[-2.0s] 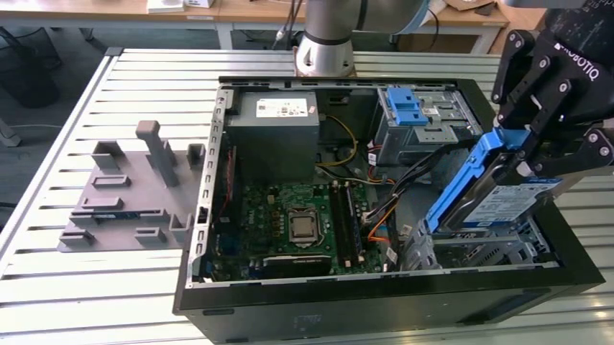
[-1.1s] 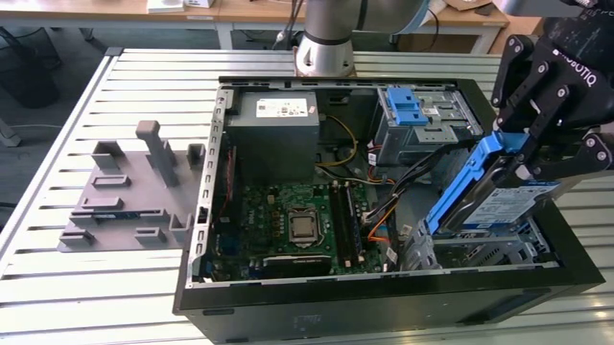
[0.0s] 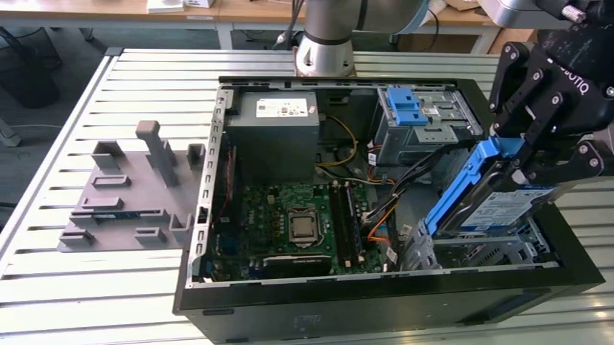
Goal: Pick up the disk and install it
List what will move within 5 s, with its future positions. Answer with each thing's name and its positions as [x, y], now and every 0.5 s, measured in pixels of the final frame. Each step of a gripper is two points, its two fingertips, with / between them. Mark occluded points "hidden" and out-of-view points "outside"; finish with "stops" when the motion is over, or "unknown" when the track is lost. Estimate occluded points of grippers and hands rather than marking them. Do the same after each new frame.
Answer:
hard disk in blue caddy: [504, 191] [502, 193] [501, 194] [500, 196] [499, 197] [498, 198] [497, 200] [496, 202] [495, 203] stops
gripper: [491, 162]/[502, 185] [489, 164]/[500, 187] [487, 167]/[498, 190] [485, 169]/[496, 192] [485, 169]/[496, 192] [483, 171]/[494, 194] [482, 174]/[492, 196] [480, 176]/[491, 198] [479, 178]/[489, 200] stops

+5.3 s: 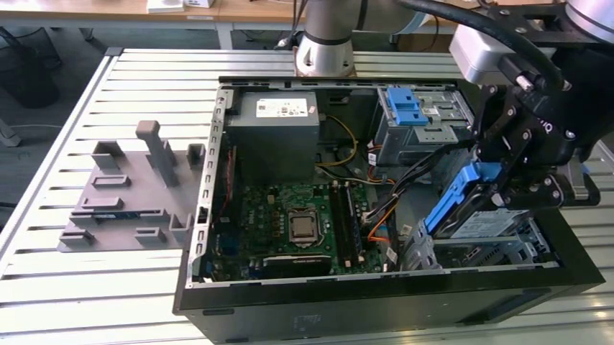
hard disk in blue caddy: [491, 208] [490, 210] [488, 211] [487, 213] [486, 214] [486, 215] [485, 216] [484, 217] [483, 218] stops
gripper: [475, 182]/[485, 205] [474, 184]/[484, 206] [473, 186]/[482, 208] [471, 188]/[481, 210] [470, 189]/[479, 211] [469, 190]/[478, 212] [468, 192]/[477, 214] [467, 193]/[476, 215] [466, 194]/[475, 216] stops

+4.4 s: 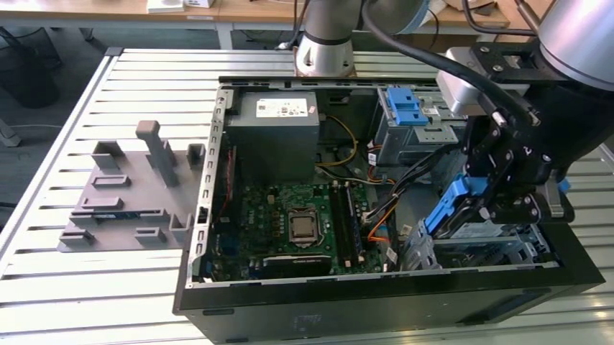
hard disk in blue caddy: [482, 218] [480, 220] [479, 222] [478, 223] [477, 224] [476, 225] [475, 226] [473, 228] stops
gripper: [466, 195]/[474, 217] [464, 197]/[473, 219] [463, 198]/[472, 220] [462, 200]/[470, 221] [461, 201]/[469, 223] [460, 203]/[468, 224] [459, 204]/[467, 225] [458, 205]/[466, 227] stops

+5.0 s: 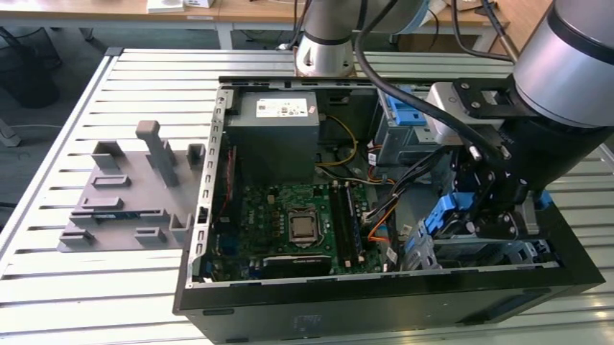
hard disk in blue caddy: [470, 231] [465, 236] [460, 241] [455, 245] stops
gripper: [455, 209]/[463, 230] [455, 209]/[463, 230] [454, 206]/[464, 233] [454, 207]/[464, 233] [457, 214]/[461, 226] [459, 220]/[459, 220] [459, 220]/[459, 220] [459, 220]/[459, 220] [459, 220]/[459, 220] [465, 219]/[466, 220] [473, 219]/[473, 219]

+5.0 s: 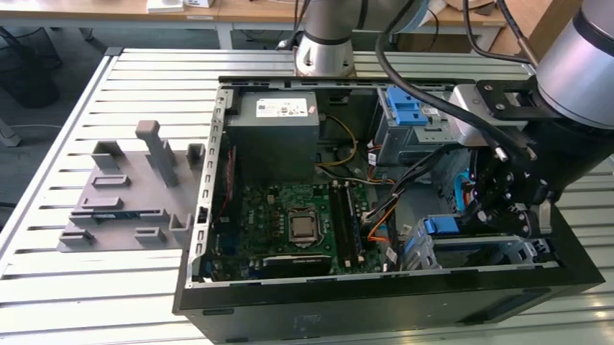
gripper: [473, 219]/[473, 219] [482, 219]/[482, 219] [486, 218]/[486, 219] [488, 216]/[488, 216] [494, 214]/[495, 214] [496, 210]/[496, 211] [497, 204]/[497, 205] [496, 199]/[496, 200] [503, 199]/[504, 199] [505, 198]/[505, 198] [501, 192]/[501, 192]

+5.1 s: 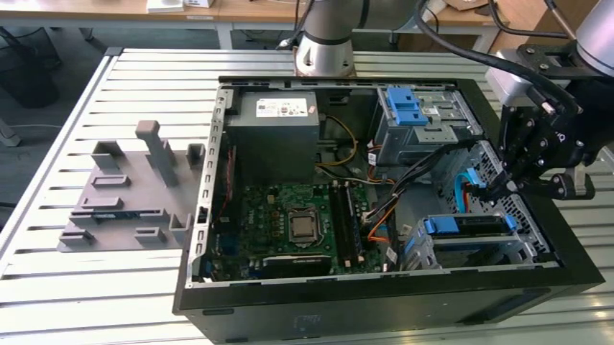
gripper: [500, 191]/[500, 192] [498, 191]/[498, 191] [498, 191]/[498, 191] [496, 190]/[497, 193] [493, 187]/[498, 197] stops

